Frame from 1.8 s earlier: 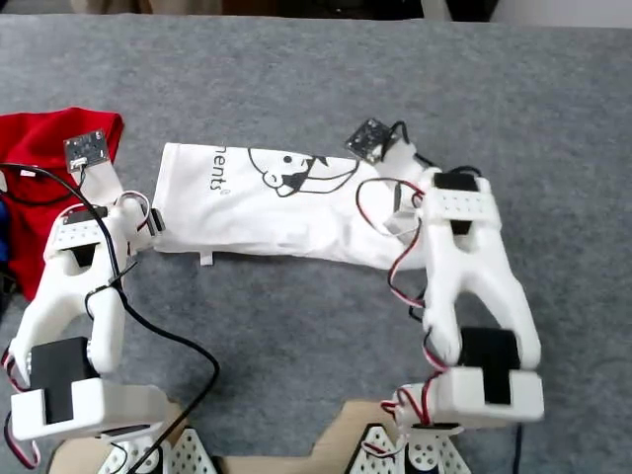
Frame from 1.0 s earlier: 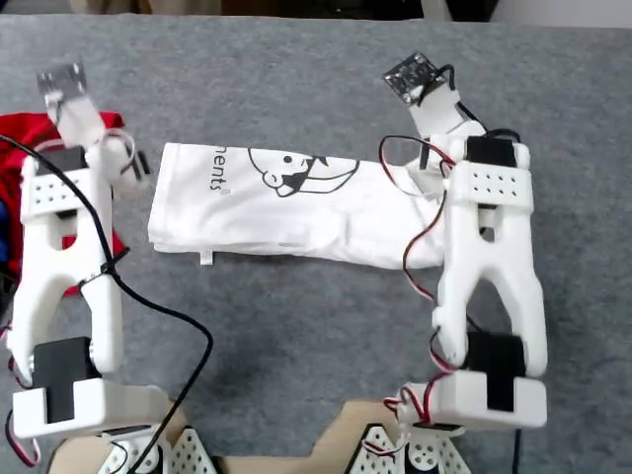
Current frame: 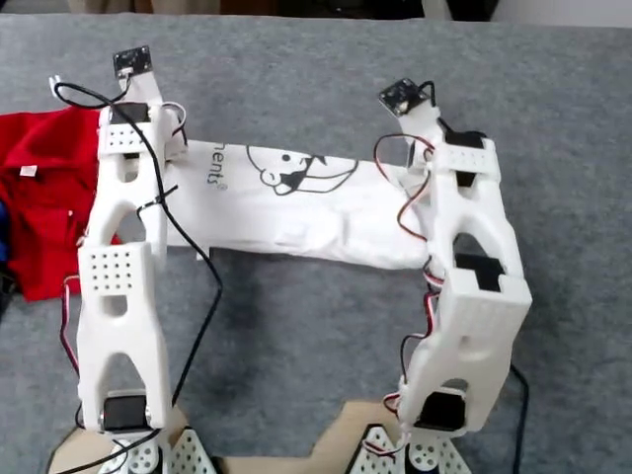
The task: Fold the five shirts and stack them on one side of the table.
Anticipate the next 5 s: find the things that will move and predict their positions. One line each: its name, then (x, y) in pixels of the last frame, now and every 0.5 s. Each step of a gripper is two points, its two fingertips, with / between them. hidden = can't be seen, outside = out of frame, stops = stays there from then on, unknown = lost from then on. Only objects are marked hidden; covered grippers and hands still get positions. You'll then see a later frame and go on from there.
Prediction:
white shirt with bear print: (298, 203) (298, 203) (296, 204) (295, 204) (295, 204) (321, 205) (345, 206) (360, 207) (366, 207) stops
left gripper: (161, 166)/(176, 163) (150, 172)/(167, 166) (144, 193)/(178, 188) (147, 203)/(178, 200) (158, 207)/(171, 205) (234, 196)/(243, 196) (305, 193)/(314, 195) (353, 195)/(362, 197) (387, 204)/(396, 207) (399, 207)/(415, 210) (396, 198)/(424, 200)
right gripper: (429, 194)/(414, 202) (441, 191)/(427, 199) (442, 191)/(427, 200) (482, 195)/(466, 201) (548, 201)/(530, 202) (616, 235)/(600, 230) (630, 243)/(614, 237) stops

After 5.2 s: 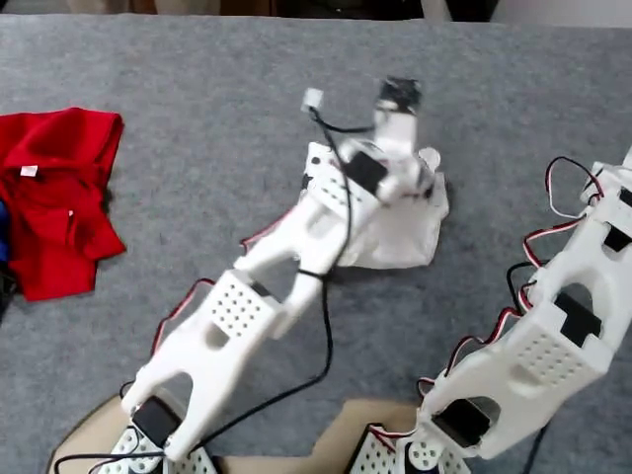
left gripper: (394, 195)/(428, 197) (351, 162)/(370, 161) (310, 168)/(326, 164) (239, 145)/(251, 139) (184, 121)/(195, 113) (185, 121)/(196, 114) (185, 121)/(196, 114) (186, 124)/(197, 116) stops
right gripper: (630, 240)/(615, 234) (625, 236)/(609, 230) (555, 199)/(539, 201) (454, 163)/(439, 172) (368, 158)/(355, 168) (378, 178)/(365, 188) (426, 188)/(414, 197) (432, 193)/(420, 201) (418, 200)/(406, 209) (435, 218)/(424, 226) (378, 176)/(366, 186)

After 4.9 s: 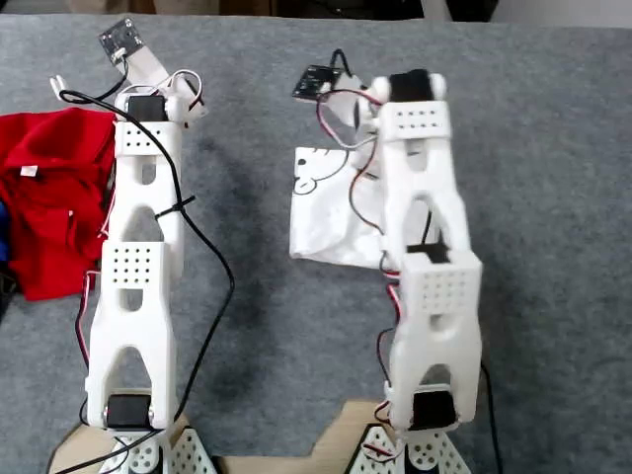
left gripper: (187, 126)/(199, 118) (187, 126)/(199, 118) (187, 126)/(199, 118) (187, 126)/(199, 118) (187, 126)/(199, 118) (214, 134)/(228, 126) (248, 149)/(261, 143) (281, 167)/(294, 162) (297, 172)/(316, 163) (288, 159)/(320, 142) (279, 176)/(322, 160)
right gripper: (384, 176)/(372, 186) (367, 182)/(355, 192) (379, 191)/(367, 200) (404, 203)/(393, 212) (430, 229)/(419, 237) (462, 187)/(448, 196) (461, 172)/(447, 180) (453, 167)/(439, 174) (455, 170)/(439, 176) (469, 188)/(451, 191) (440, 240)/(423, 245)

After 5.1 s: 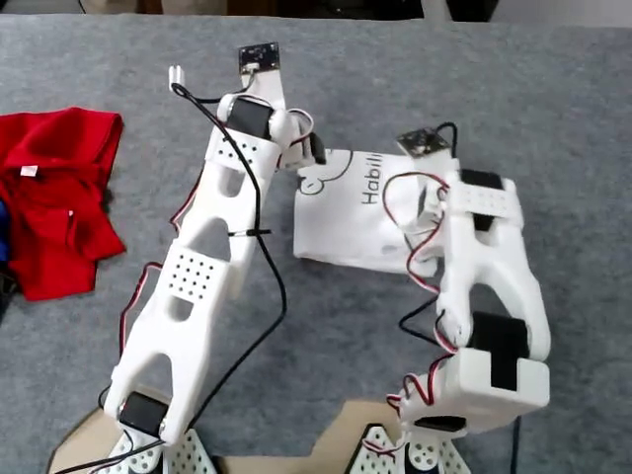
white shirt with bear print: (369, 211) (372, 210) (372, 210) (369, 211) (399, 211) (429, 210) (517, 253) (590, 330) (606, 363) stops
blue shirt: (3, 232) (3, 232) (3, 232) (3, 232) (3, 232) (3, 232) (3, 232) (3, 232) (3, 232) (3, 232) (6, 211)
left gripper: (278, 180)/(322, 164) (274, 189)/(312, 178) (239, 175)/(283, 157) (236, 174)/(280, 157) (221, 171)/(266, 154) (206, 168)/(251, 150) (190, 164)/(235, 147) (180, 152)/(228, 133) (138, 135)/(184, 115) outside outside
right gripper: (434, 251)/(418, 256) (461, 227)/(444, 233) (453, 248)/(433, 250) (423, 249)/(400, 250) (458, 243)/(440, 243) (493, 237)/(480, 237) (579, 285)/(570, 280) outside outside outside outside

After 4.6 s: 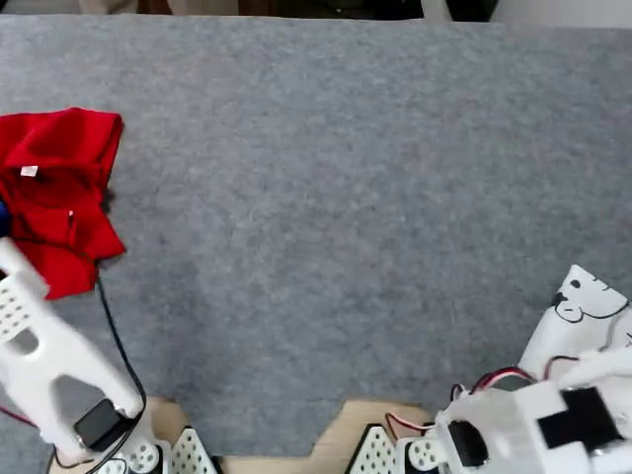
blue shirt: (3, 232) (6, 206) (10, 179) (17, 160) (40, 170) (54, 176) stops
teal shirt: hidden hidden hidden hidden hidden hidden hidden (2, 321) hidden hidden (2, 306)
right gripper: outside outside outside (621, 329)/(608, 323) (603, 322)/(590, 317) (588, 316)/(574, 312) (579, 311)/(565, 308) (576, 311)/(562, 308) (560, 312)/(547, 309) (549, 312)/(535, 310) (547, 311)/(533, 310)

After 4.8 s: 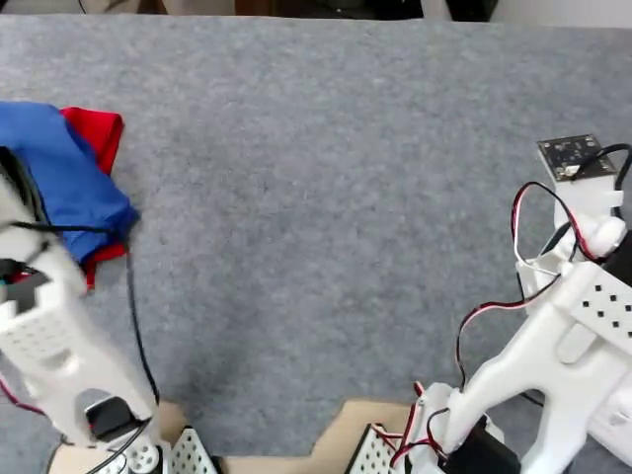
blue shirt: (54, 176) (54, 176) (54, 176) (54, 176) (53, 171) (48, 158) stops
dark olive shirt: (18, 221) (18, 223) (18, 224) (18, 223) (40, 209) (148, 194) (224, 218) (248, 223) stops
left gripper: outside outside outside outside outside (186, 133)/(209, 122) (268, 169)/(337, 141) (112, 166)/(186, 116) (18, 237)/(94, 190) (0, 291)/(22, 236) (0, 286)/(39, 229)
right gripper: (549, 312)/(535, 310) (543, 310)/(529, 309) (537, 309)/(523, 307) (532, 307)/(518, 306) (532, 307)/(518, 306) (534, 306)/(520, 305) (540, 300)/(526, 300) (473, 270)/(459, 275) (329, 205)/(316, 215) (251, 213)/(240, 224) (295, 197)/(260, 188)

